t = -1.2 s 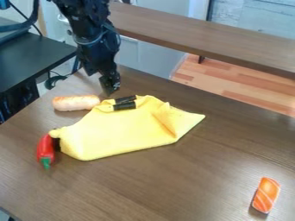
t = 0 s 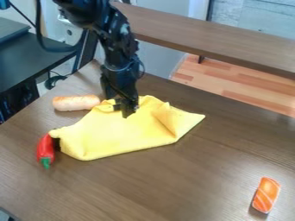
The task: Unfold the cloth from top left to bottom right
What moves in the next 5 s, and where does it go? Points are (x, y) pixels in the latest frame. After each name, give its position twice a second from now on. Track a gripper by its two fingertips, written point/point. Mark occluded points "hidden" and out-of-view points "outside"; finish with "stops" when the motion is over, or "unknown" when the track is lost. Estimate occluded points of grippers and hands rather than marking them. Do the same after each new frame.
yellow cloth: (124, 128) (124, 128) (124, 128) (124, 128) (124, 128) (124, 128) (125, 128) (124, 131) (121, 137) (118, 143) (115, 149)
red chili pepper: (46, 148) (46, 148) (46, 148) (46, 148) (46, 148) (46, 148) (46, 148) (45, 148) (43, 148) (41, 148) (39, 148)
black robot gripper: (125, 118)/(108, 100) (131, 114)/(115, 95) (132, 113)/(116, 95) (130, 113)/(116, 97) (125, 111)/(116, 104) (121, 108)/(118, 105) (123, 116)/(119, 113) (124, 147)/(120, 144) (128, 167)/(124, 164) (133, 185)/(129, 181) (138, 202)/(134, 198)

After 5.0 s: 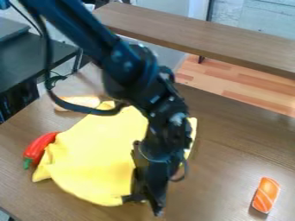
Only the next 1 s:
yellow cloth: (115, 149) (116, 155) (118, 156)
black robot gripper: (138, 202)/(134, 198) (155, 208)/(151, 203) (164, 208)/(159, 203)

